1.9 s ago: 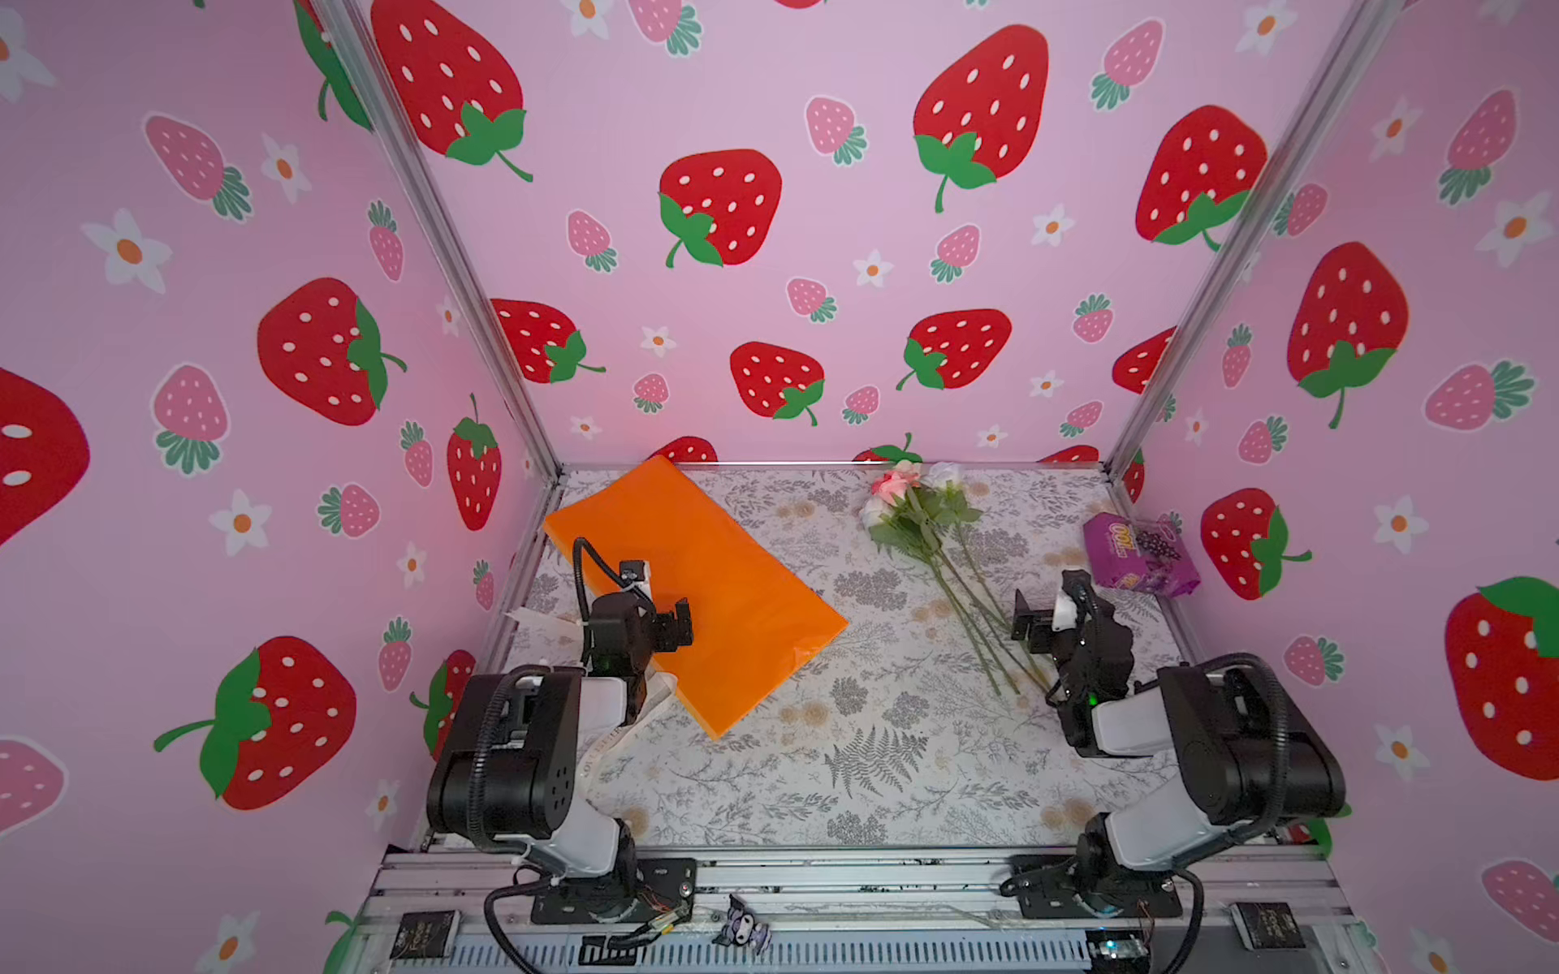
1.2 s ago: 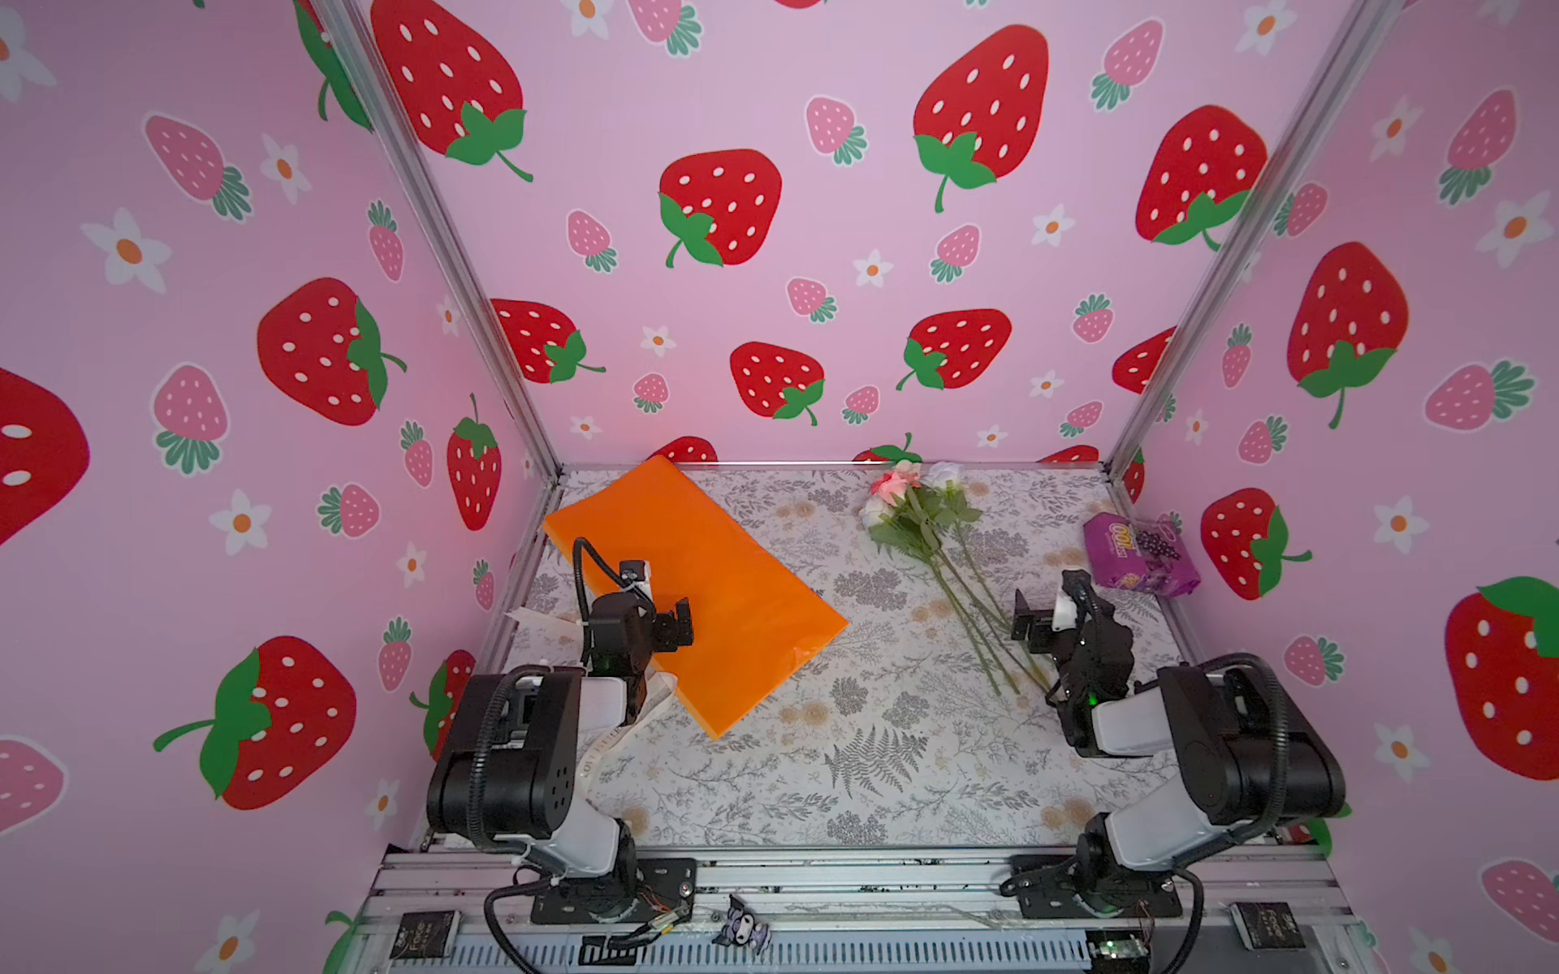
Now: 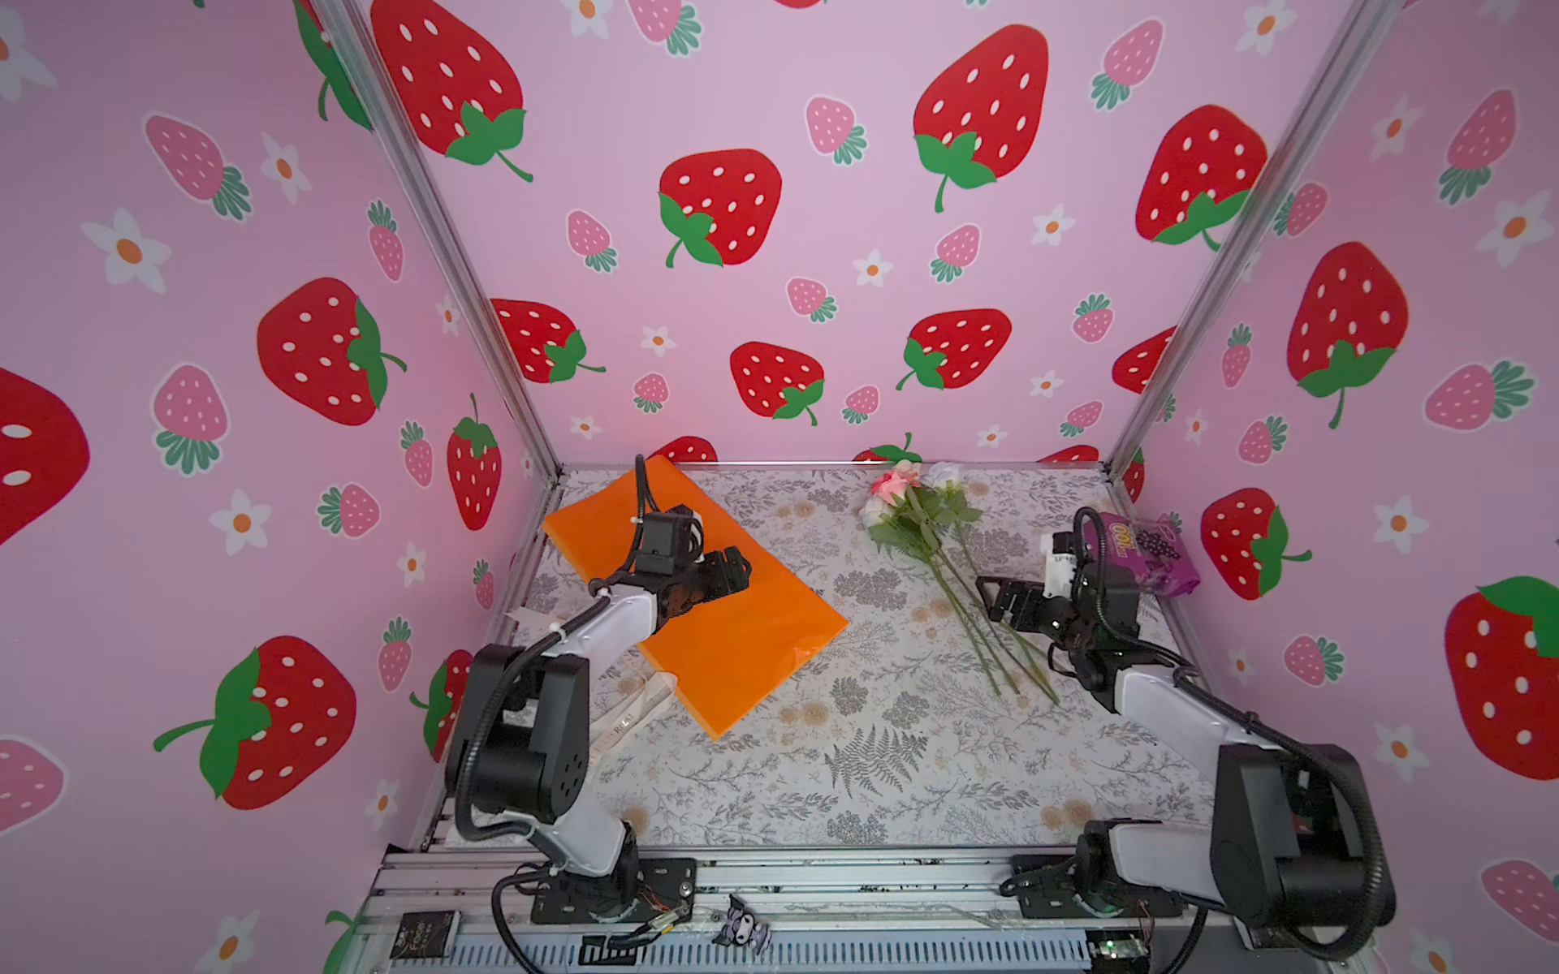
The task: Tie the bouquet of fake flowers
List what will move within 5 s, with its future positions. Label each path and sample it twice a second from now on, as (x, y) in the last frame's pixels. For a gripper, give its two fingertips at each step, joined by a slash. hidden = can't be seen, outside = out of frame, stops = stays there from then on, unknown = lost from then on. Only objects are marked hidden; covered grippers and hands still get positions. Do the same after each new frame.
orange wrapping paper: (694, 592) (694, 592) (765, 626) (787, 662) (787, 662) (787, 662) (787, 662) (794, 653) (799, 650) stops
light pink fake rose: (962, 570) (962, 570) (962, 570) (962, 570) (962, 570) (962, 570) (962, 570) (965, 567) (987, 560) (994, 555) (1002, 552)
white fake rose: (938, 589) (938, 589) (938, 589) (938, 589) (938, 589) (938, 589) (938, 589) (938, 589) (962, 580) (975, 575) (983, 572)
cream fake rose: (948, 577) (948, 577) (948, 577) (948, 577) (948, 577) (948, 577) (948, 577) (950, 577) (972, 567) (983, 564) (991, 562)
coral pink fake rose: (965, 584) (965, 584) (965, 584) (965, 584) (965, 584) (965, 584) (965, 584) (965, 584) (987, 575) (996, 570) (1004, 567)
bluish white fake rose: (987, 567) (987, 567) (987, 567) (987, 567) (987, 567) (987, 567) (987, 567) (987, 567) (1006, 562) (1017, 559) (1026, 557)
left gripper: (736, 550)/(748, 582) (784, 587)/(792, 618) (870, 628)/(874, 660) (877, 670)/(872, 709) (770, 655)/(779, 694) (748, 667)/(760, 699) (753, 667)/(765, 692) (753, 670)/(763, 684) (760, 667)/(770, 679) (763, 664)/(773, 675) (766, 651)/(775, 660)
right gripper: (979, 580)/(987, 616) (950, 594)/(967, 626) (916, 611)/(935, 640) (918, 621)/(938, 648) (879, 645)/(901, 665) (874, 653)/(896, 672) (872, 653)/(894, 672) (882, 577)/(896, 599) (923, 555)/(931, 575) (899, 584)/(915, 602) (879, 622)/(891, 651)

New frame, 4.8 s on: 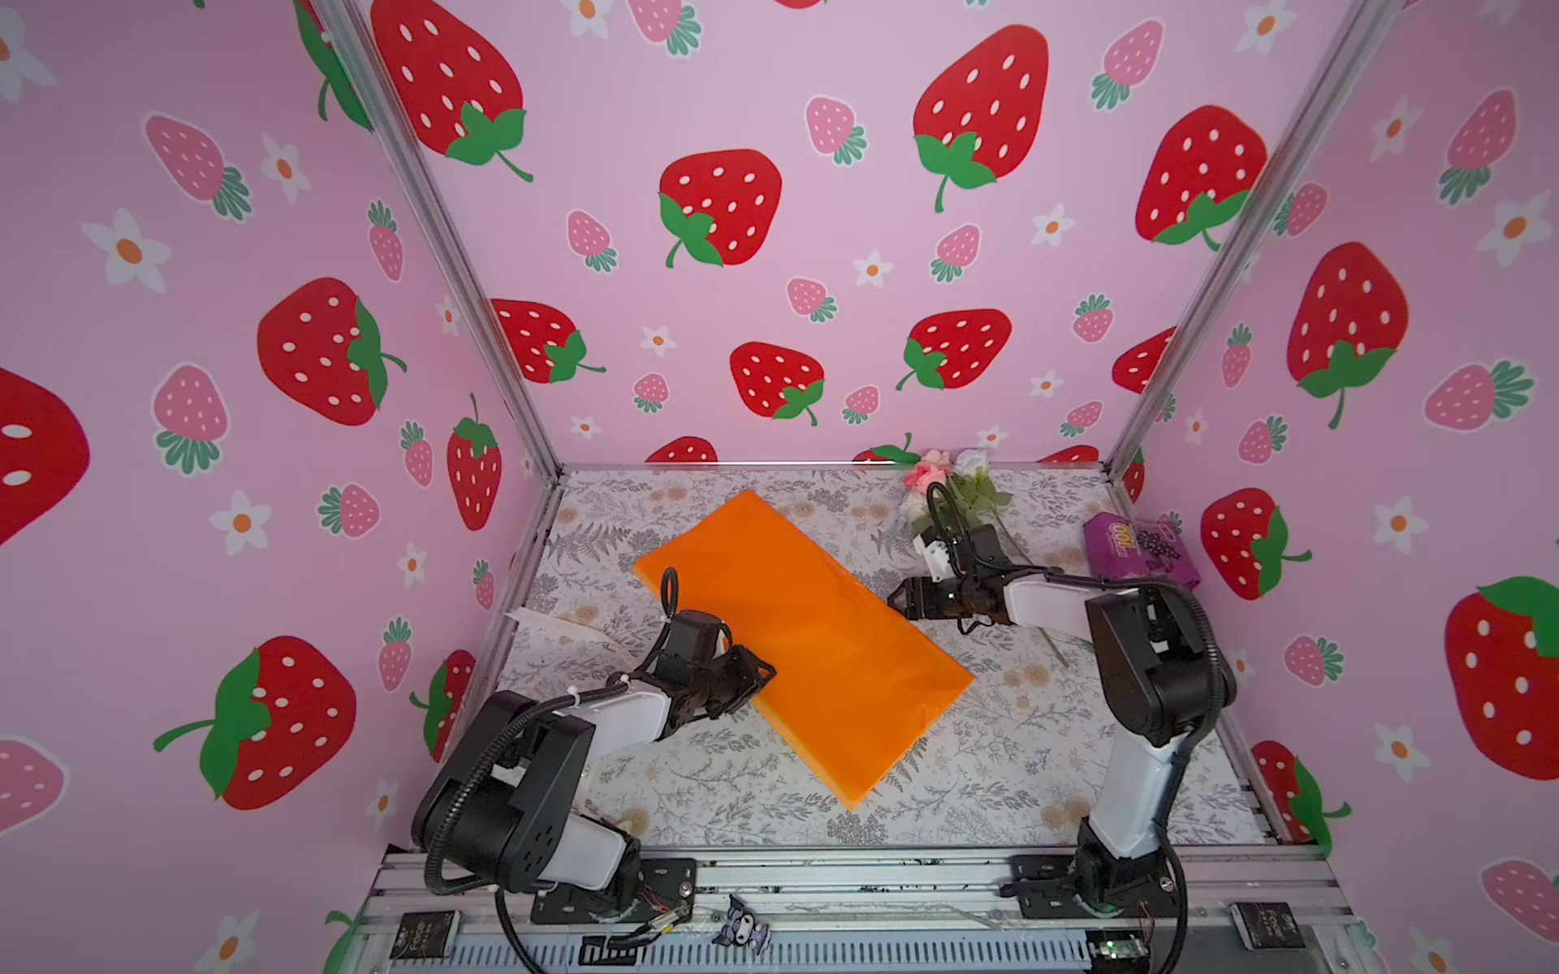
left gripper: (765, 662)/(775, 672) (766, 637)/(775, 647) (765, 619)/(772, 629) (759, 618)/(766, 628) (758, 614)/(766, 623) (755, 603)/(758, 618) (759, 597)/(751, 624) (777, 612)/(774, 644) (776, 622)/(782, 654) (751, 633)/(757, 664) (733, 628)/(741, 660)
right gripper: (887, 599)/(906, 616) (870, 648)/(872, 690) (861, 691)/(851, 753) (872, 708)/(866, 775) (873, 700)/(872, 757) (878, 653)/(887, 702) (910, 596)/(933, 650) (944, 577)/(965, 614) (950, 565)/(975, 594) (952, 567)/(975, 588) (962, 585)/(980, 602)

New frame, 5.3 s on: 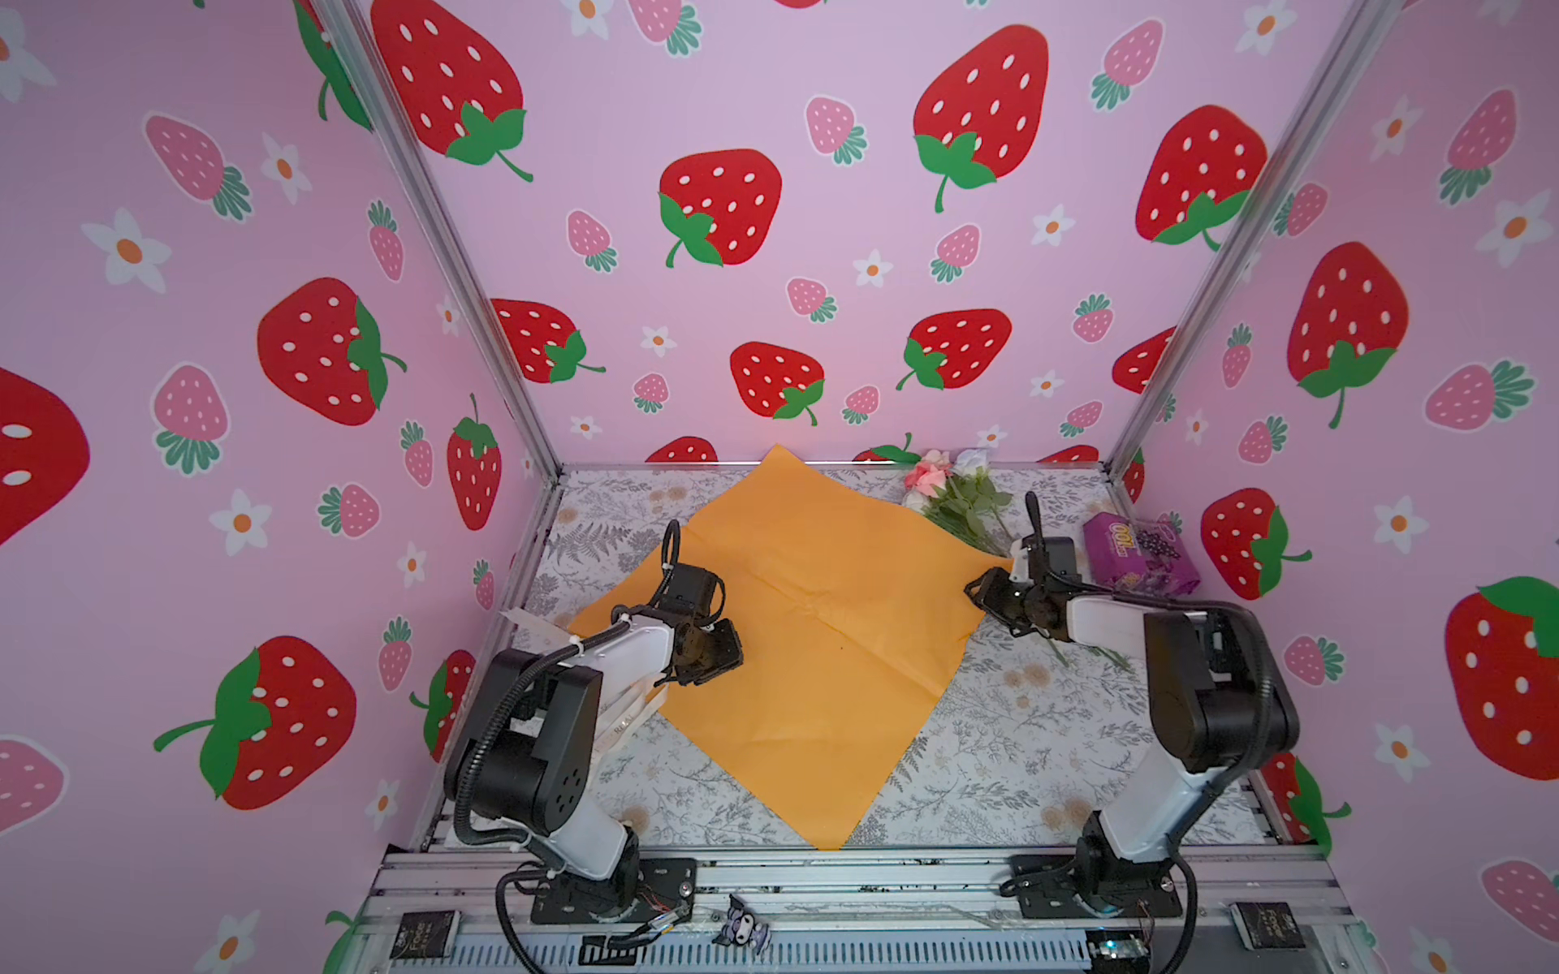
light pink fake rose: (1011, 550) (1011, 550) (1011, 550) (1011, 550) (1011, 550) (1007, 550) (996, 537) (983, 516) (852, 563) (788, 573) (775, 581)
left gripper: (733, 628)/(741, 660) (716, 626)/(726, 657) (709, 626)/(719, 657) (721, 612)/(735, 639) (746, 601)/(761, 627) (755, 597)/(769, 623) (748, 594)/(761, 624) (741, 591)/(751, 625) (704, 595)/(718, 628) stops
right gripper: (965, 587)/(982, 604) (879, 582)/(896, 599) (894, 592)/(911, 606) (933, 555)/(946, 576) (978, 540)/(987, 567) (993, 539)/(1001, 566) (988, 526)/(994, 553) (983, 502)/(987, 529) (847, 543)/(855, 555) (784, 552)/(794, 560) (772, 558)/(782, 566)

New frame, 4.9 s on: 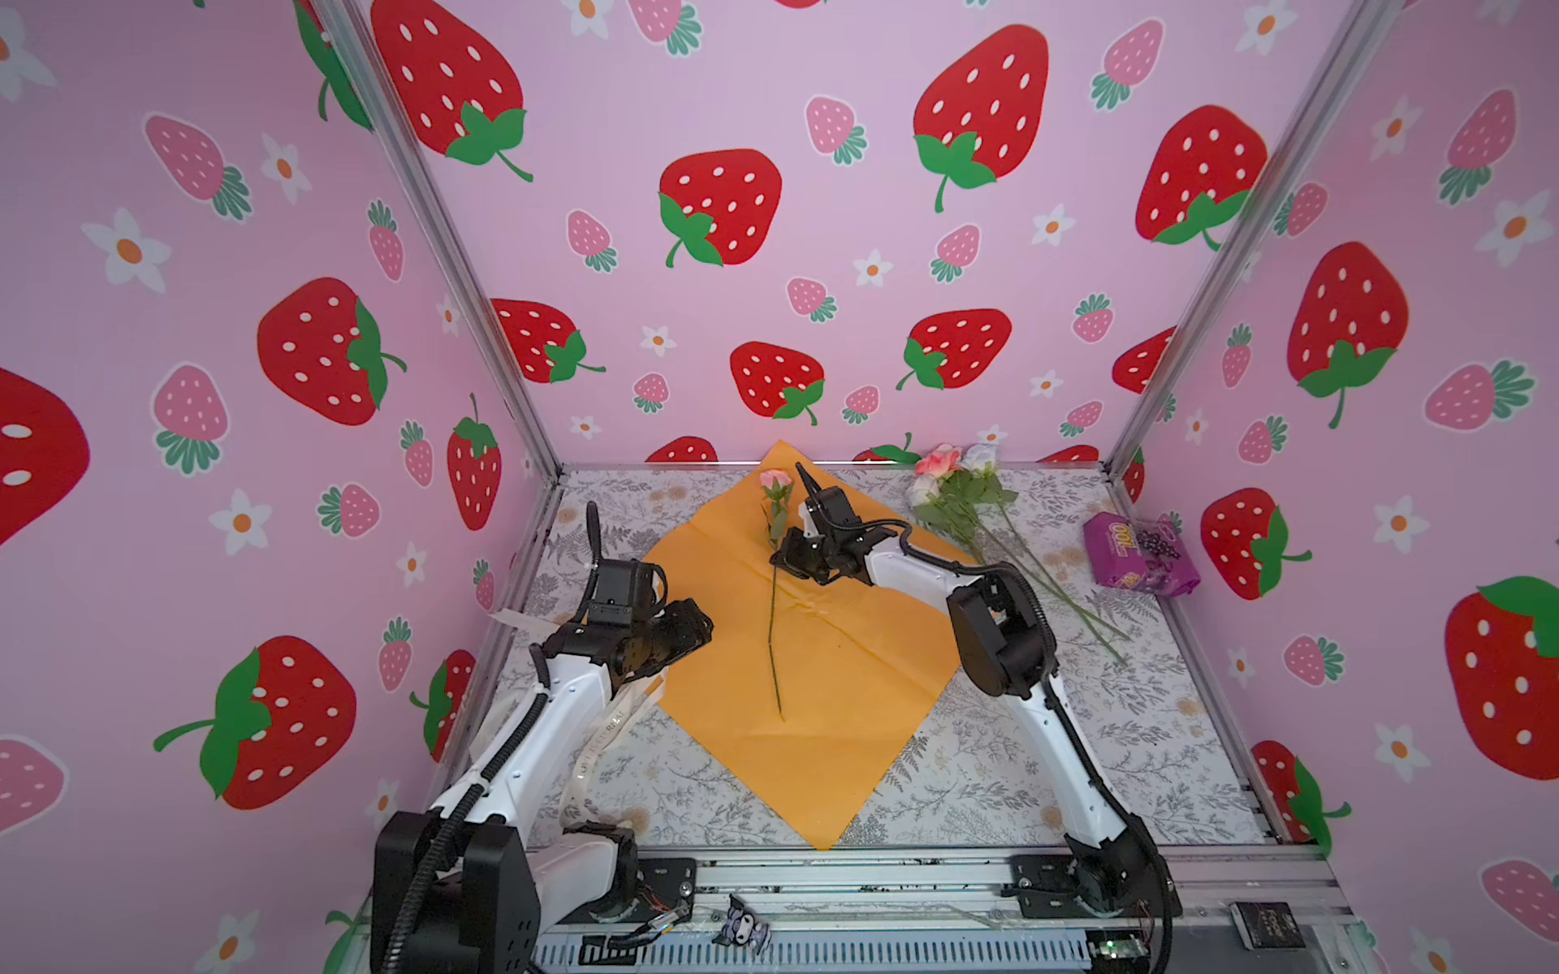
white fake rose: (979, 567) (979, 567) (979, 567) (979, 567) (979, 567) (979, 567) (979, 567) (979, 563) (978, 556) (972, 541) (858, 557)
left gripper: (697, 601)/(711, 633) (699, 604)/(716, 636) (726, 598)/(743, 627) (820, 585)/(832, 616) (855, 590)/(864, 623) (857, 592)/(867, 626) (857, 592)/(867, 626) (857, 592)/(866, 626) (856, 592)/(864, 626) (853, 587)/(860, 621) (751, 571)/(764, 609)
right gripper: (772, 558)/(782, 565) (772, 560)/(784, 570) (817, 513)/(813, 537) (954, 531)/(951, 558) (981, 546)/(982, 573) (978, 550)/(982, 575) (977, 552)/(982, 573) (977, 549)/(982, 567) (977, 543)/(982, 559) (972, 528)/(979, 543) (858, 553)/(868, 563)

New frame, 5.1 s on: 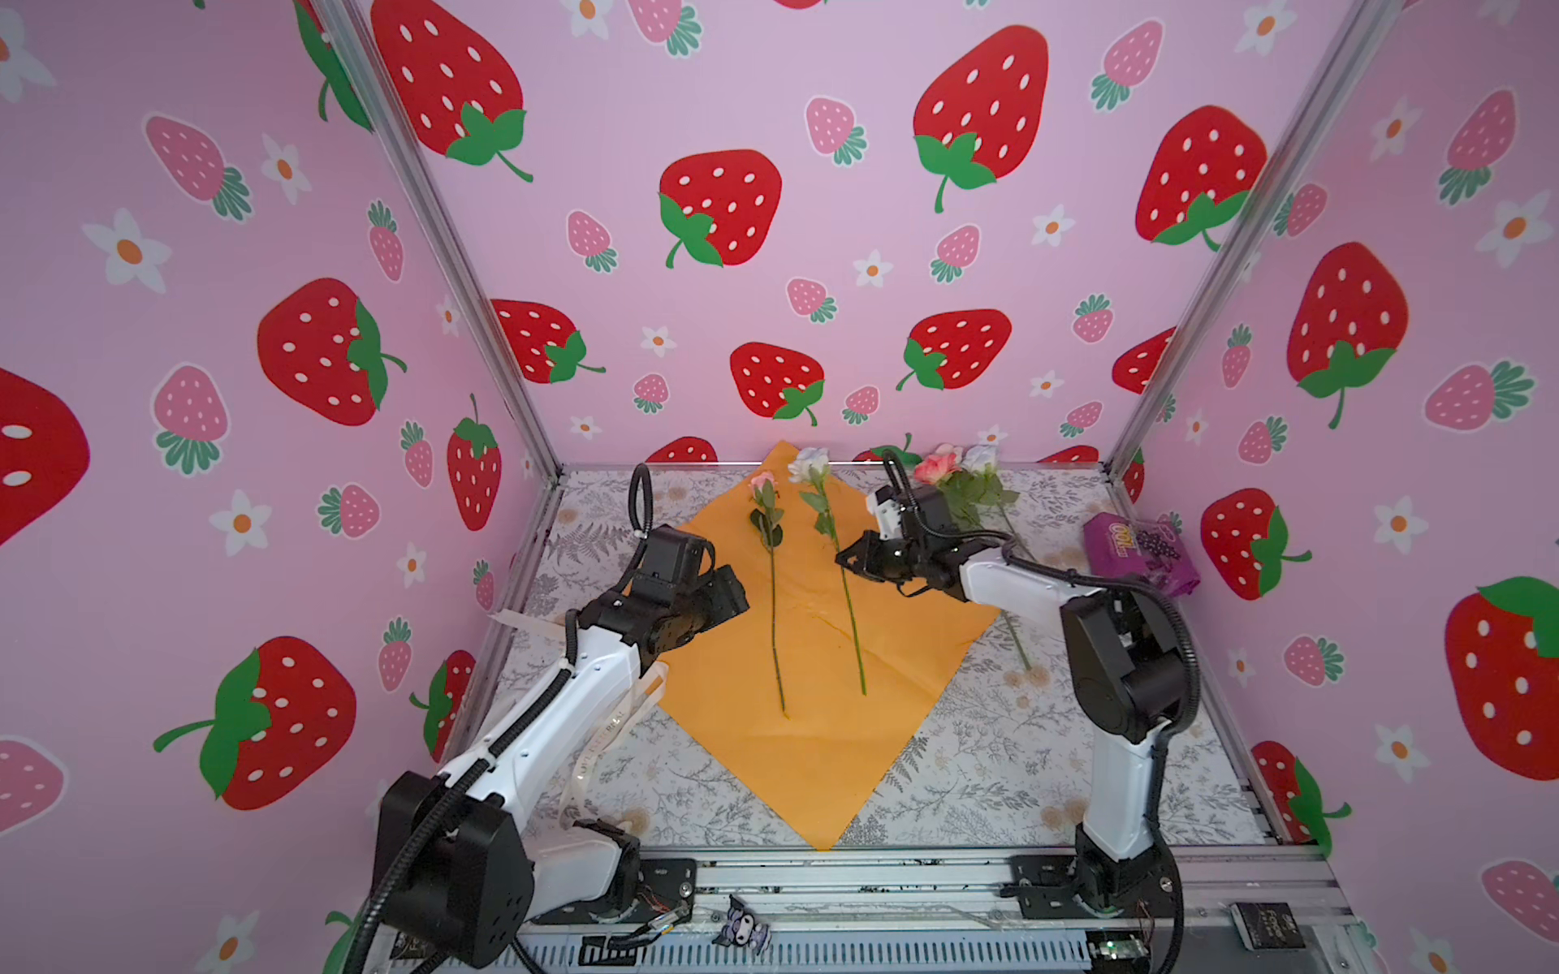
white fake rose: (835, 560) (804, 569) (804, 582) stops
cream fake rose: (977, 560) (977, 560) (977, 560) (977, 560) (977, 560) (977, 560) (970, 560) (931, 550) (931, 555) (924, 581) (921, 592)
coral pink fake rose: (1016, 550) (1016, 550) (1016, 550) (1016, 550) (1016, 550) (1016, 550) (1011, 550) (994, 550) (994, 555) (985, 562) (982, 565)
left gripper: (731, 567)/(745, 606) (719, 582)/(734, 619) (725, 584)/(739, 621) (767, 581)/(779, 613) (818, 585)/(829, 618) (870, 592)/(879, 626) (865, 587)/(874, 621) (828, 580)/(838, 614) (799, 582)/(809, 616) stops
right gripper: (835, 558)/(845, 567) (803, 562)/(813, 572) (798, 577)/(810, 588) (884, 527)/(881, 545) (932, 526)/(929, 547) (965, 541)/(967, 565) (962, 545)/(965, 562) (923, 545)/(935, 555) (921, 553)/(935, 562) (952, 549)/(965, 568) (965, 552)/(978, 576)

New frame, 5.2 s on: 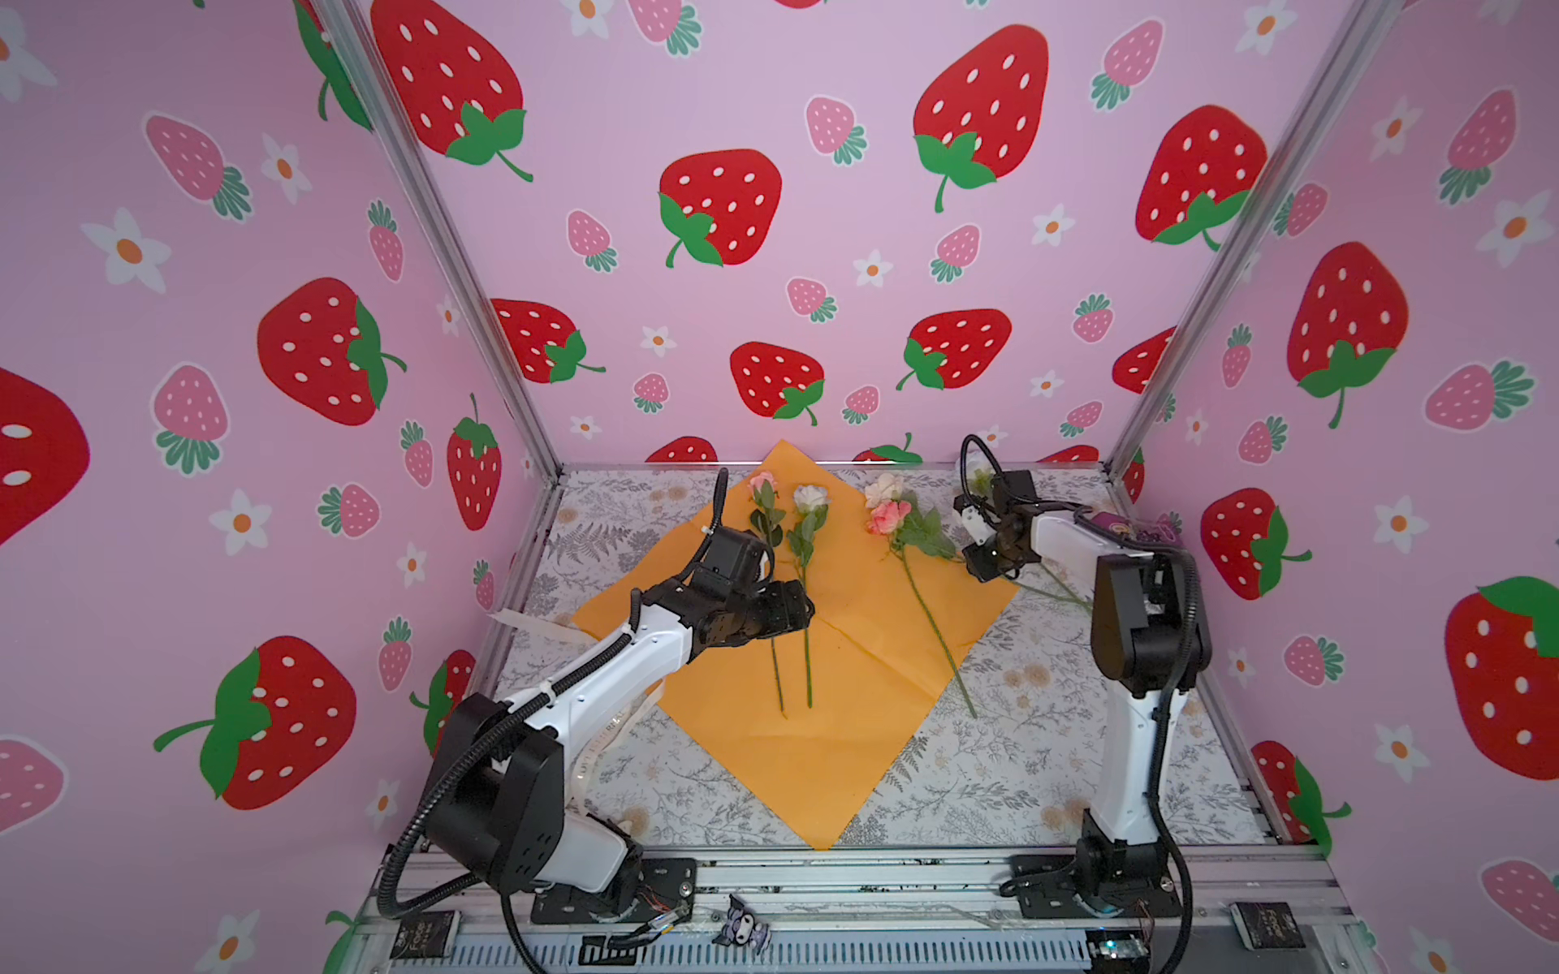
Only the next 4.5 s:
coral pink fake rose: (982, 565) (980, 563) (978, 559) (981, 549) (989, 538) (956, 548) (836, 561) (783, 570) (775, 576) (772, 577)
left gripper: (804, 584)/(811, 618) (805, 584)/(813, 618) (807, 587)/(816, 621) (810, 590)/(818, 624) (811, 592)/(818, 626) (780, 584)/(789, 619) (713, 579)/(727, 617) (707, 588)/(722, 623) (733, 589)/(751, 620) (826, 591)/(838, 624)
right gripper: (965, 555)/(979, 580) (968, 551)/(982, 572) (967, 551)/(983, 570) (969, 545)/(985, 563) (977, 528)/(991, 548) (941, 523)/(953, 532) (829, 533)/(841, 542) (781, 538)/(793, 549) (840, 510)/(840, 530) (914, 535)/(913, 557)

